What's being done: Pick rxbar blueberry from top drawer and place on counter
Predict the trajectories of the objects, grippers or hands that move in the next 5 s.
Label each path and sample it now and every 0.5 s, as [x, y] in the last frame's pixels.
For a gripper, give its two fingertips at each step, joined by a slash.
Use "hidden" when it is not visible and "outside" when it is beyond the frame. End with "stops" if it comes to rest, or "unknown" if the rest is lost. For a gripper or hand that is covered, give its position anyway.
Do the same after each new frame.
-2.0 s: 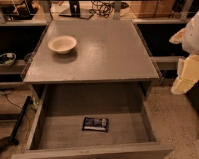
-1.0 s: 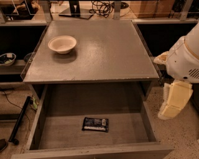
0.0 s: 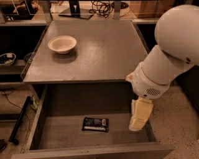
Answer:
robot gripper with yellow fingers: [132, 129]/[127, 79] [131, 129]/[125, 80] [127, 128]/[122, 81] [125, 130]/[120, 86] [123, 133]/[118, 90] [120, 132]/[118, 90] [116, 130]/[115, 89] [115, 134]/[114, 93] [113, 133]/[111, 94] [111, 130]/[108, 93] [109, 128]/[105, 92]

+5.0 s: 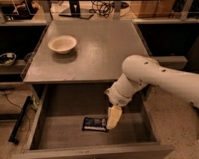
robot gripper with yellow fingers: [109, 128]/[105, 92] [110, 133]/[107, 95] [110, 138]/[108, 98] [106, 136]/[104, 97] [105, 135]/[103, 98] [102, 137]/[101, 100] [99, 139]/[98, 104] [98, 140]/[98, 105] [97, 140]/[97, 105] [96, 142]/[96, 107] [94, 144]/[95, 109]

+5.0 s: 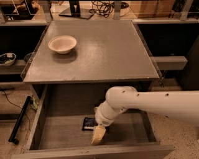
dark blue rxbar snack bar: [95, 125] [95, 125] [95, 125] [97, 121] [98, 119] [98, 118] [99, 117] [100, 116] [103, 114] [109, 109] [112, 100]
robot gripper with yellow fingers: [94, 144]/[95, 109] [94, 142]/[94, 110] [92, 136]/[93, 111] [93, 129]/[93, 112] [93, 126]/[93, 111] [93, 124]/[93, 110] [94, 123]/[93, 109] [95, 122]/[93, 108] [98, 119]/[96, 105] [103, 115]/[102, 100] [106, 106]/[105, 91]

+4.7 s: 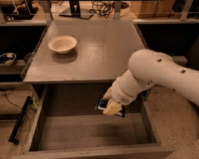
dark blue rxbar snack bar: [111, 107] [112, 96] [113, 93] [119, 82] [116, 74] [108, 66] [100, 59] [96, 63] [95, 66] [95, 69] [95, 69]
robot gripper with yellow fingers: [105, 113]/[104, 98] [107, 103]/[105, 87] [108, 99]/[105, 83] [113, 89]/[111, 72] [111, 80]/[108, 65] [104, 72]/[100, 59] [97, 65]/[93, 52] [92, 68]/[88, 56] [91, 71]/[87, 60] [91, 74]/[86, 63] [91, 75]/[86, 64]

